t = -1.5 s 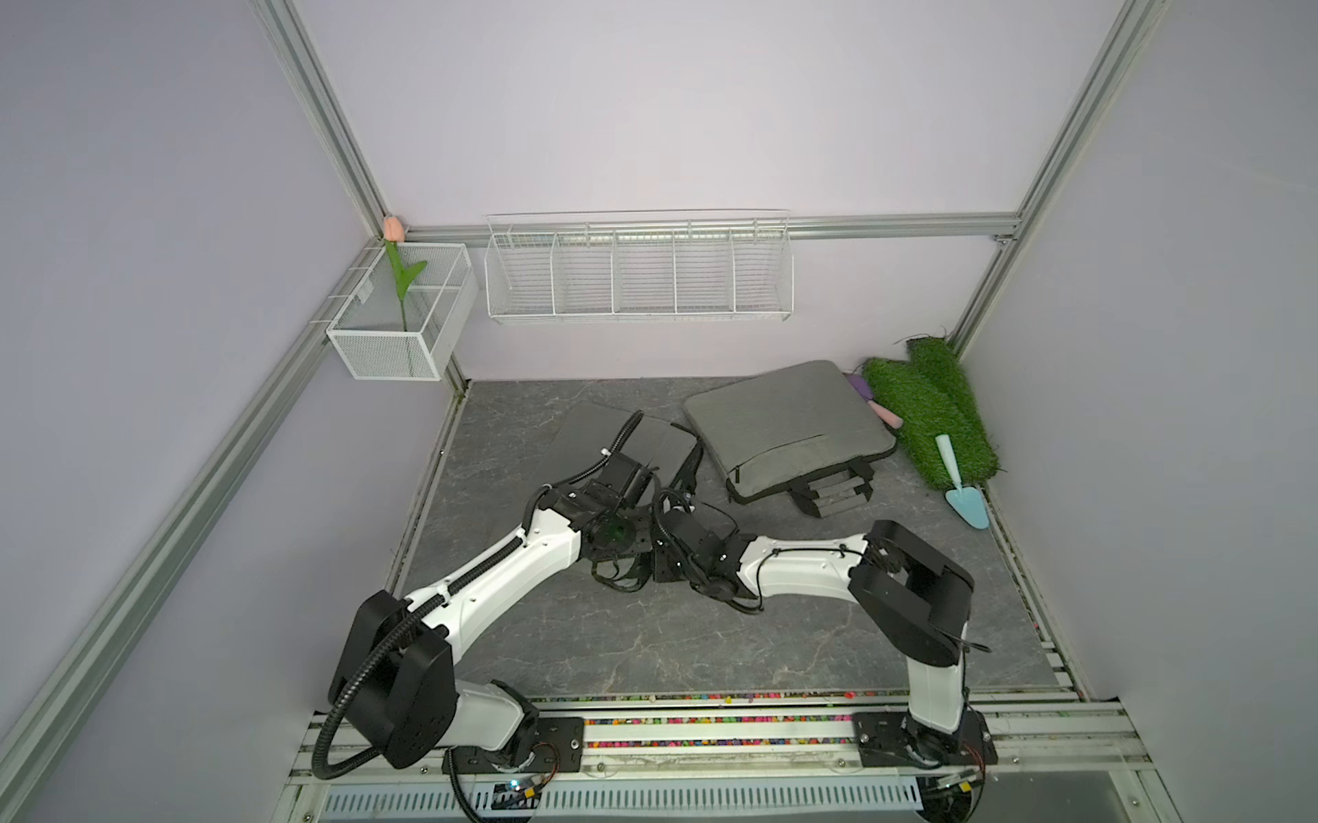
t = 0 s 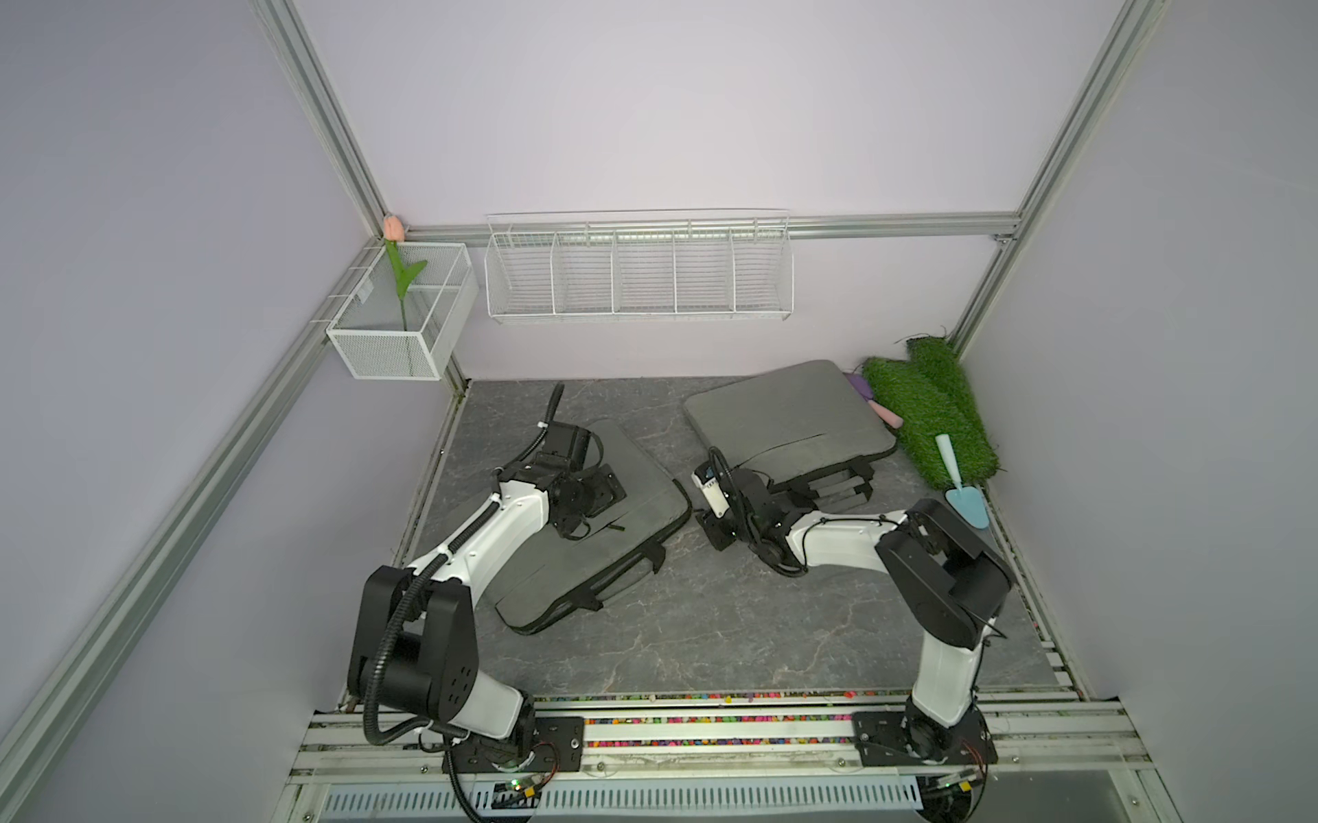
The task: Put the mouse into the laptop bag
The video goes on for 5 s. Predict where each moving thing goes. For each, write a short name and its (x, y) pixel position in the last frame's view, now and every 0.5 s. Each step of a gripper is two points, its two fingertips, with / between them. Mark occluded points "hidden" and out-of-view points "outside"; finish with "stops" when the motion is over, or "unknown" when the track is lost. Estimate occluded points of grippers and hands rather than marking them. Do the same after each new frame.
grey laptop bag: (579, 523) (579, 523) (579, 523) (576, 521) (570, 518) (577, 520) (603, 504) (613, 490) (617, 490) stops
robot's left gripper: (582, 518)/(619, 493) (583, 529)/(619, 505) (583, 529)/(619, 504) (584, 528)/(619, 503) (604, 518)/(639, 495) (669, 523)/(688, 509) (711, 498)/(722, 487) (710, 499)/(720, 488) (725, 502)/(735, 491) (742, 498)/(750, 487) (746, 496)/(753, 486)
robot's right gripper: (698, 519)/(715, 506) (690, 515)/(703, 500) (697, 514)/(700, 510) (698, 521)/(699, 519) (692, 535)/(694, 534) (696, 534)/(697, 533) (715, 519)/(717, 518) (735, 527)/(737, 526) (738, 531)/(741, 530) (731, 535)/(734, 533) (686, 564)/(687, 563)

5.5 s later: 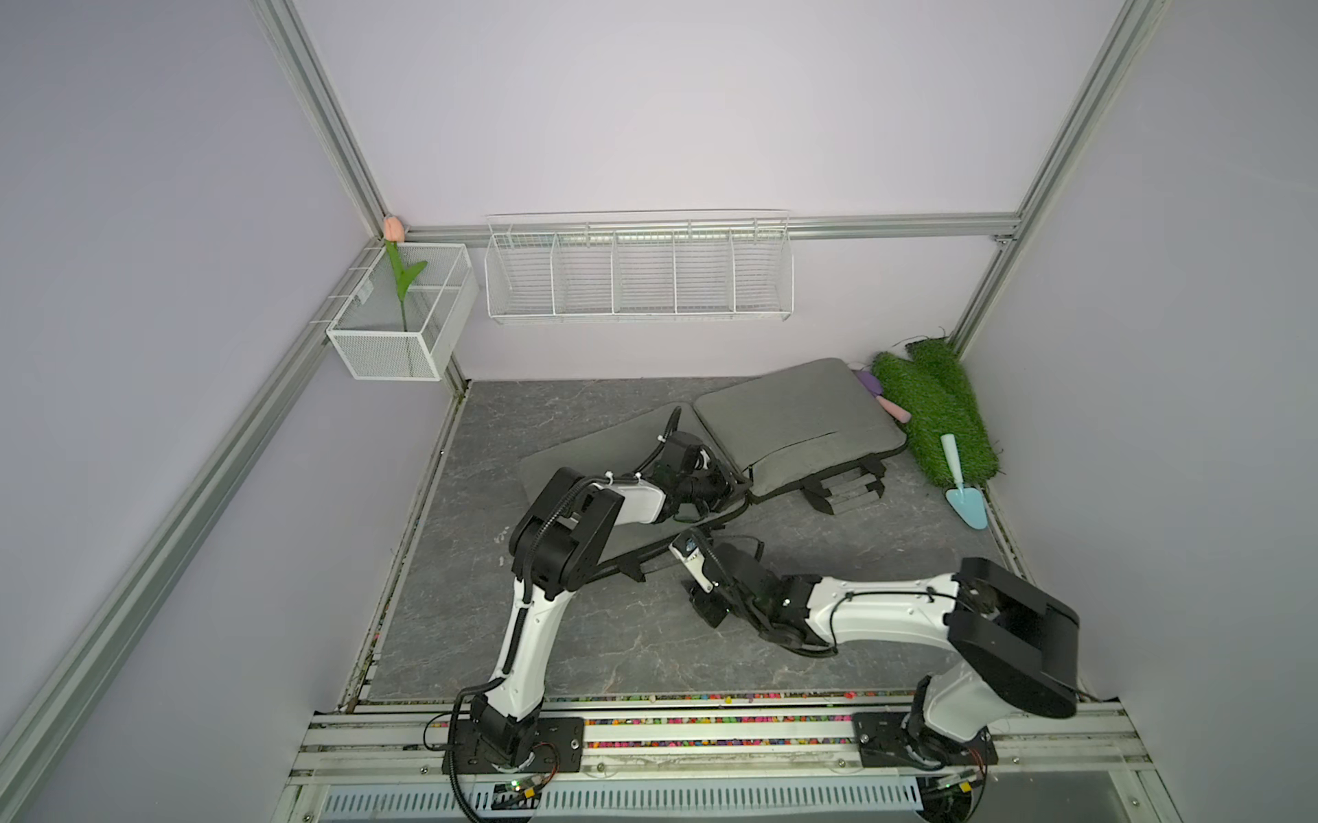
grey laptop bag: (628, 490) (626, 488) (626, 488) (625, 488) (624, 488) (624, 488) (624, 488) (634, 483) (644, 488) (650, 501) (662, 519)
robot's left gripper: (746, 496)/(753, 487) (728, 494)/(753, 473) (569, 528)/(595, 493) (542, 562)/(570, 524) (543, 558)/(571, 521) (546, 553)/(572, 516) (546, 553)/(572, 517) (571, 543)/(594, 512) (579, 552)/(601, 521) (575, 561)/(601, 528) (555, 517)/(583, 479)
robot's right gripper: (685, 583)/(699, 567) (720, 552)/(749, 535) (690, 542)/(720, 523) (682, 552)/(701, 536) (696, 555)/(709, 544) (706, 552)/(718, 542) (704, 539)/(706, 538) (687, 549)/(689, 548) (650, 562)/(652, 560) (606, 605)/(607, 603) (657, 624)/(659, 622)

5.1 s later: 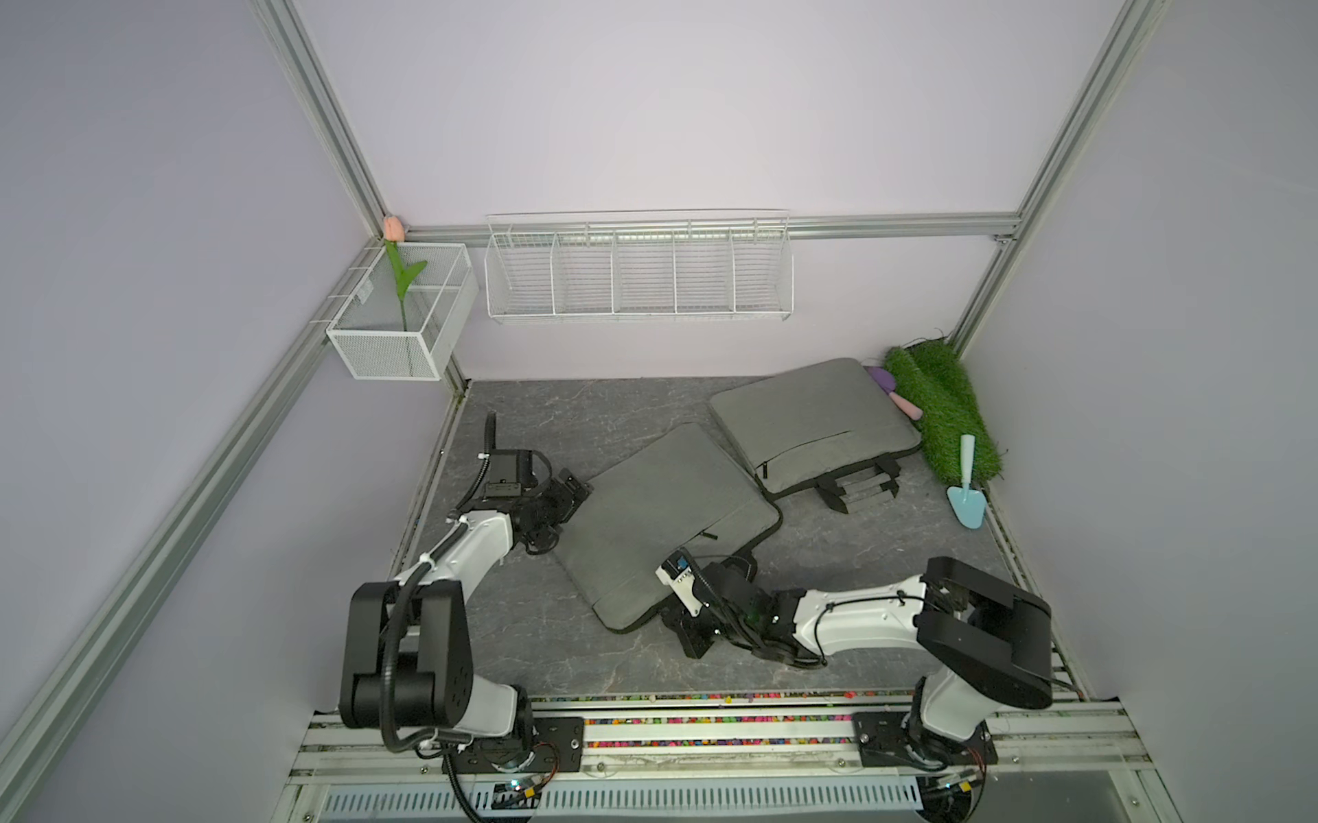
grey laptop bag: (665, 523) (678, 529) (674, 529) (677, 527) (678, 527) (656, 525) (628, 523) (601, 521) stops
robot's left gripper: (563, 527)/(591, 489) (598, 506)/(617, 477) (525, 545)/(541, 507) (533, 486)/(561, 451) (549, 500)/(589, 472) (565, 509)/(587, 492) (524, 535)/(524, 534) (488, 575)/(489, 574) (494, 590)/(495, 589) stops
robot's right gripper: (665, 621)/(666, 619) (608, 638)/(610, 636) (624, 627)/(626, 626) (665, 622)/(667, 621) (672, 621)/(674, 620) (672, 618)/(674, 617) (658, 613)/(660, 611) (657, 600)/(659, 599) (655, 643)/(666, 629) (678, 618)/(700, 596) (659, 610)/(677, 594)

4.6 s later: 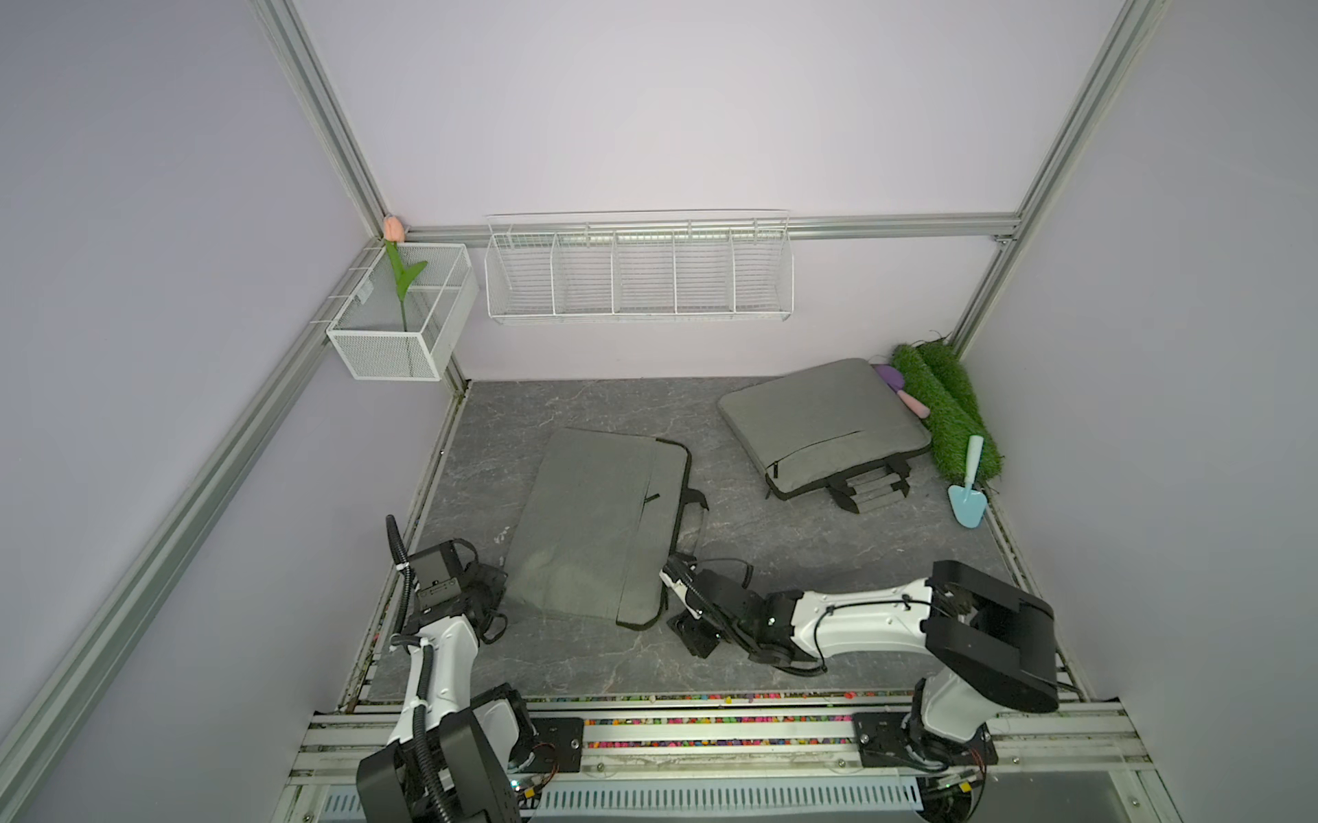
robot's left gripper: (495, 587)/(496, 585) (495, 585)/(495, 584) (495, 584)/(496, 583) (490, 607)/(509, 564) (592, 551)/(617, 525) (663, 510)/(685, 491) (695, 486)/(710, 471) (701, 480)/(715, 465) (704, 478)/(716, 464) (679, 502)/(701, 478) (660, 548)/(681, 523)
robot's right gripper: (670, 624)/(691, 600) (664, 604)/(675, 594) (671, 617)/(673, 615) (672, 613)/(674, 612) (684, 594)/(686, 592) (685, 588)/(686, 586) (687, 596)/(689, 594) (669, 633)/(671, 630) (640, 631)/(642, 628) (664, 634)/(666, 632) (670, 629)/(671, 627)

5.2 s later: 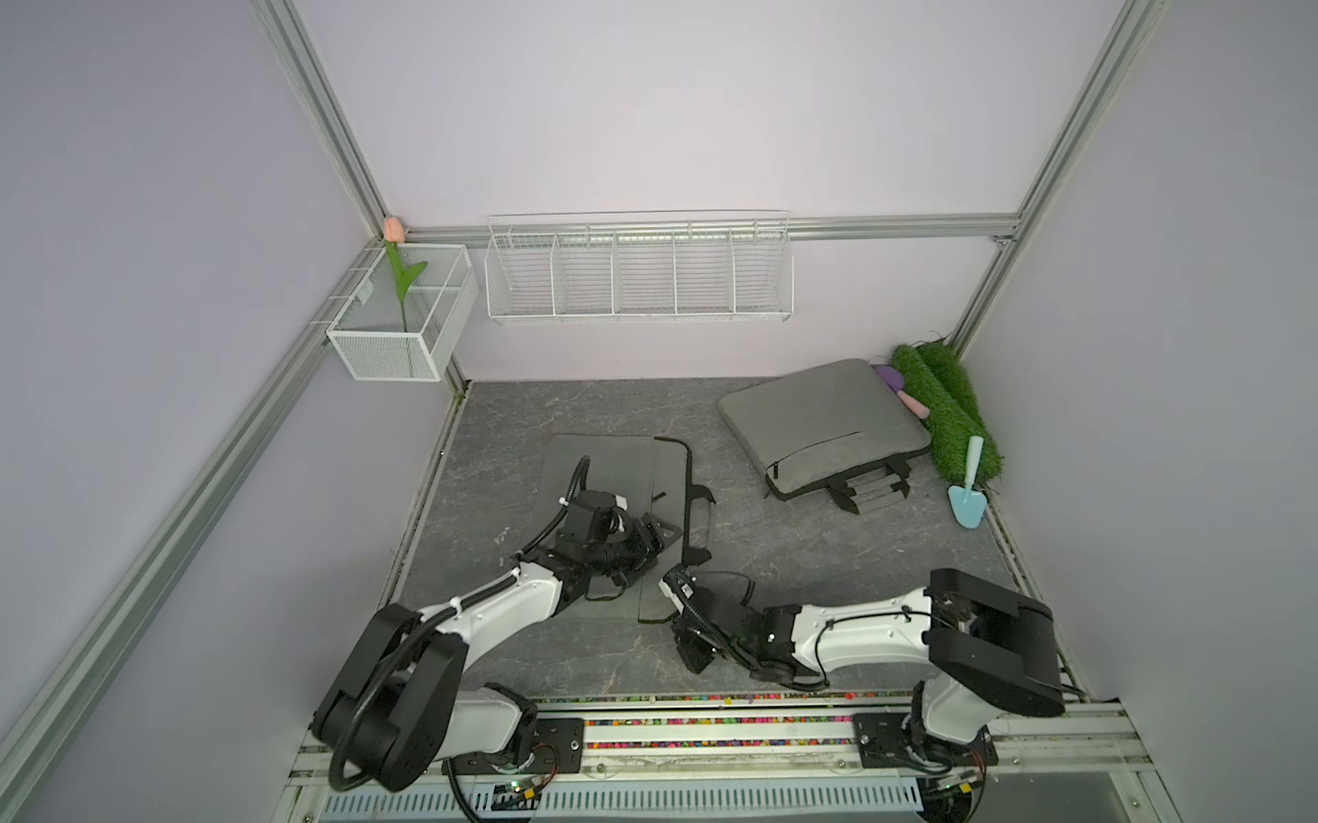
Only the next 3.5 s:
robot's left gripper: (657, 559)/(679, 533) (657, 575)/(678, 549) (692, 563)/(708, 541) (728, 550)/(737, 534) (726, 552)/(737, 535) (689, 490)/(725, 461) (481, 508)/(525, 485) (474, 513)/(523, 493)
robot's right gripper: (674, 627)/(676, 626) (684, 623)/(686, 621) (686, 624)/(688, 622) (666, 629)/(668, 627) (639, 634)/(659, 615) (728, 600)/(771, 573) (859, 508)/(911, 507) (861, 499)/(908, 499)

